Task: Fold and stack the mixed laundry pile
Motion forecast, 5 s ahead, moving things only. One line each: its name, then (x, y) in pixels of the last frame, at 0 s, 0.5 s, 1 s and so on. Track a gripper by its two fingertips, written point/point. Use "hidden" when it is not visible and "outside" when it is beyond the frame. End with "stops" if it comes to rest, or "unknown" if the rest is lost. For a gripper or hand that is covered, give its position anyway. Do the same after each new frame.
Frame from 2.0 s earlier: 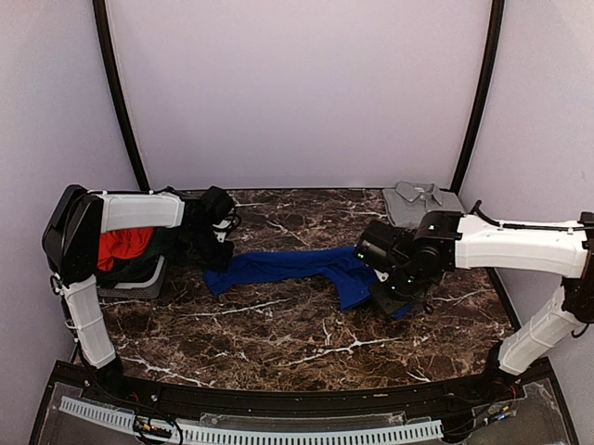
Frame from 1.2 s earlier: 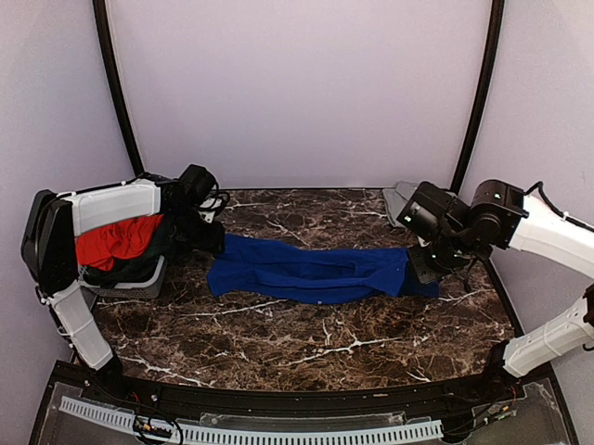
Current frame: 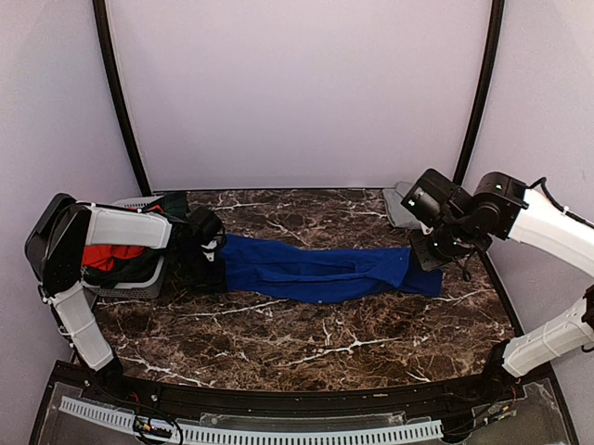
blue printed T-shirt: (318, 273) (335, 269) (353, 248) (362, 220) (350, 217) (333, 222) (320, 226) (315, 246) (315, 273) stops
robot's left gripper: (214, 292)/(227, 291) (219, 281)/(220, 281) (216, 209)/(217, 209) (230, 151)/(230, 151) (219, 67)/(219, 67) (208, 131)/(208, 131) (231, 254)/(232, 253) (205, 269)/(206, 269) (185, 305)/(198, 300) (188, 273)/(204, 266) (226, 241)/(238, 238)
robot's right gripper: (425, 254)/(426, 254) (433, 246)/(434, 246) (482, 191)/(483, 191) (485, 112)/(486, 112) (457, 47)/(458, 47) (451, 85)/(451, 85) (433, 227)/(433, 227) (432, 265)/(433, 265) (421, 326)/(442, 331) (395, 248)/(419, 251) (397, 214)/(413, 215)

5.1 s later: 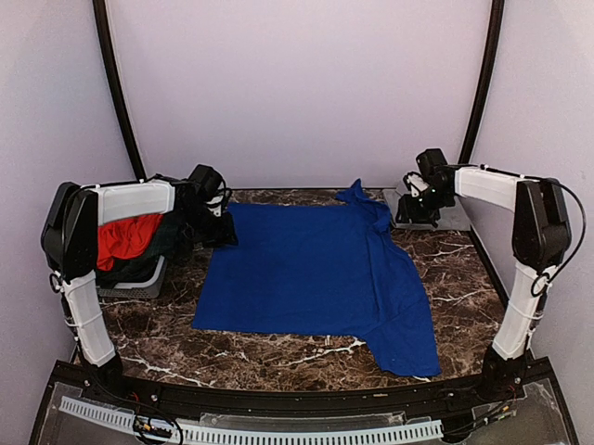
robot's left gripper: (226, 246)/(237, 243) (219, 287)/(229, 284) (205, 300)/(215, 297) (185, 320)/(196, 316) (188, 307)/(202, 304) (213, 282)/(230, 280) (217, 302)/(231, 300) (204, 301)/(220, 299) (213, 290)/(229, 289) (216, 284)/(229, 282) (204, 269)/(219, 264)
robot's right gripper: (396, 221)/(411, 221) (397, 248)/(407, 248) (416, 264)/(416, 263) (430, 282)/(431, 281) (450, 268)/(453, 267) (418, 237)/(434, 236) (403, 258)/(411, 258) (412, 252)/(423, 251) (391, 280)/(404, 280) (388, 264)/(399, 265) (408, 238)/(424, 240)

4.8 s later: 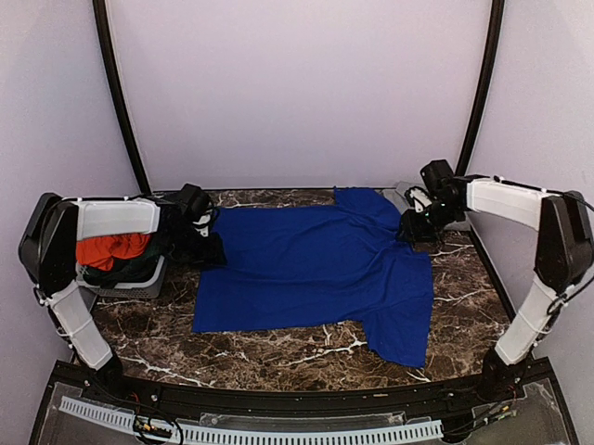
blue printed T-shirt: (317, 271) (317, 271) (317, 271) (317, 271) (317, 271) (317, 271) (318, 271) (318, 272) (319, 270) (319, 255) (318, 248)
robot's left gripper: (211, 266)/(226, 263) (197, 304)/(213, 298) (193, 314)/(207, 307) (192, 314)/(205, 307) (191, 318)/(205, 312) (187, 327)/(201, 322) (191, 332)/(200, 328) (196, 329)/(197, 328) (189, 312)/(190, 312) (195, 272)/(195, 272) (201, 256)/(202, 256)
robot's right gripper: (396, 239)/(411, 240) (422, 284)/(435, 290) (424, 301)/(434, 306) (422, 311)/(431, 314) (424, 313)/(426, 313) (425, 308)/(426, 308) (425, 309)/(426, 310) (426, 310)/(426, 310) (433, 299)/(433, 299) (432, 261)/(432, 261) (421, 242)/(422, 242)

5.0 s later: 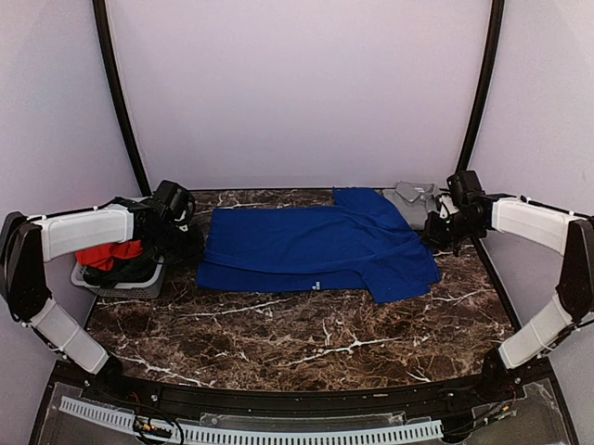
robot's left gripper: (202, 256)/(203, 256) (203, 262)/(204, 262) (205, 266)/(206, 266) (203, 266)/(213, 263) (197, 226)/(223, 217) (334, 276)/(349, 276) (363, 297)/(374, 297) (372, 299)/(376, 299) (370, 283)/(371, 283) (349, 236)/(349, 236) (339, 239)/(347, 236)
robot's right gripper: (422, 241)/(422, 241) (414, 251)/(415, 251) (411, 249)/(412, 250) (410, 253)/(417, 255) (418, 235)/(433, 242) (419, 284)/(431, 291) (423, 288)/(433, 293) (423, 287)/(423, 287) (424, 250)/(424, 250) (408, 225)/(408, 225) (398, 209)/(401, 211)

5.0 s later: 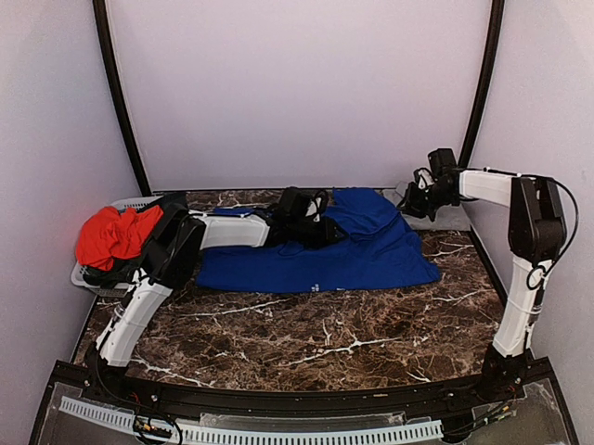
robot's left gripper: (338, 239)/(346, 236) (271, 226)/(287, 220) (229, 264)/(246, 262) (217, 267)/(236, 265) (198, 274)/(217, 271) (201, 270)/(217, 268) (198, 274)/(215, 273) (196, 279)/(213, 277) (209, 279)/(210, 279) (199, 286)/(200, 286) (189, 298)/(200, 297)
robot's right gripper: (397, 208)/(402, 211) (416, 217)/(431, 225) (422, 261)/(434, 265) (423, 264)/(432, 267) (431, 265)/(431, 266) (437, 275)/(439, 275) (435, 259)/(443, 261) (430, 270)/(439, 273) (433, 272)/(433, 272) (439, 272)/(439, 272) (432, 279)/(445, 281)

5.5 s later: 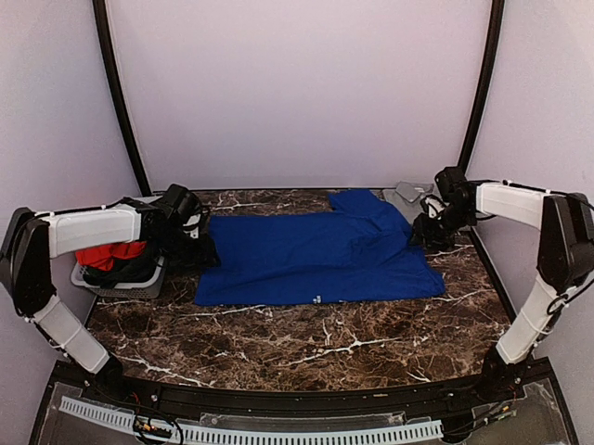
blue printed T-shirt: (318, 256) (318, 264) (315, 275) (314, 280) (318, 282) (320, 283) stops
robot's left gripper: (205, 268)/(220, 264) (215, 298)/(229, 296) (202, 334)/(218, 331) (208, 306)/(225, 303) (229, 315)/(246, 313) (223, 321)/(241, 320) (227, 309)/(245, 309) (229, 307)/(247, 307) (228, 291)/(247, 290) (228, 234)/(245, 230) (225, 238)/(242, 235)
robot's right gripper: (407, 244)/(422, 248) (401, 281)/(416, 287) (415, 306)/(433, 315) (403, 282)/(417, 289) (397, 293)/(411, 300) (414, 312)/(430, 322) (401, 288)/(415, 295) (410, 301)/(425, 313) (407, 257)/(421, 266) (385, 204)/(396, 206) (384, 216)/(393, 215)

